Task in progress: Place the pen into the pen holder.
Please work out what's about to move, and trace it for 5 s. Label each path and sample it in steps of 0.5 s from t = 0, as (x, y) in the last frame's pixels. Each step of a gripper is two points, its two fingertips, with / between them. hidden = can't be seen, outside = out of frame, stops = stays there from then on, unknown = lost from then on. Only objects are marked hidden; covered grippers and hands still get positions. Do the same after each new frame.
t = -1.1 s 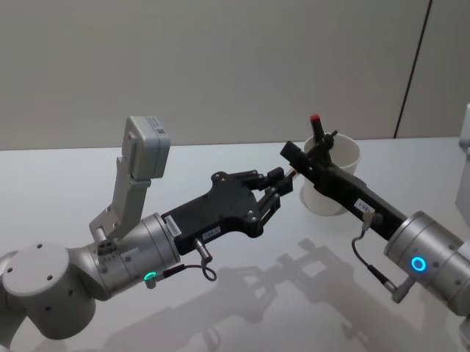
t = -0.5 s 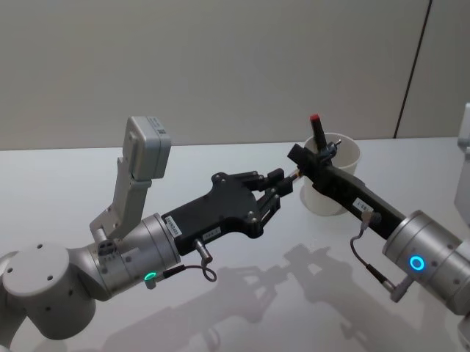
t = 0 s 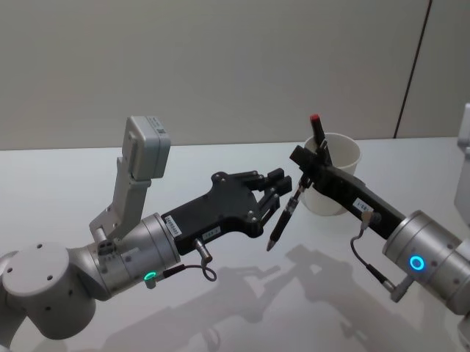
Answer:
black ballpoint pen: (297, 195) (297, 195) (298, 195) (303, 189) (329, 162) (358, 124) (364, 109) (365, 99) (357, 104) (338, 131) (319, 157)
robot's left gripper: (284, 177)/(289, 182) (284, 177)/(289, 182) (279, 168)/(300, 189) (271, 161)/(307, 198) stops
robot's right gripper: (297, 149)/(302, 150) (297, 149)/(302, 150) (297, 149)/(302, 150) (301, 145)/(306, 146) (329, 119)/(334, 120) (358, 80)/(365, 79) (377, 42)/(385, 39) (372, 39)/(381, 35) (345, 72)/(352, 68) (327, 95)/(337, 91) (312, 106)/(342, 92)

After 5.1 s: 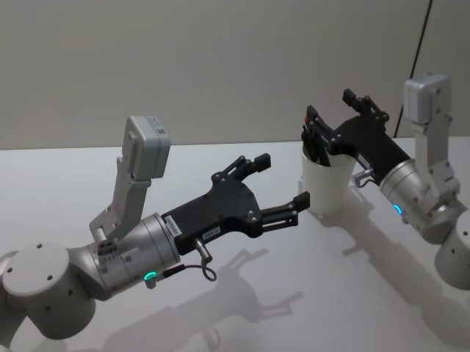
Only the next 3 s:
robot's left gripper: (271, 161)/(307, 198) (271, 161)/(307, 198) (267, 159)/(305, 195) (246, 148)/(287, 180) (222, 136)/(266, 164) (199, 125)/(246, 150) (195, 124)/(242, 147)
robot's right gripper: (309, 108)/(344, 92) (317, 102)/(364, 83) (331, 102)/(379, 85) (346, 130)/(395, 114) (360, 158)/(409, 142) (362, 163)/(411, 147) (361, 163)/(411, 147)

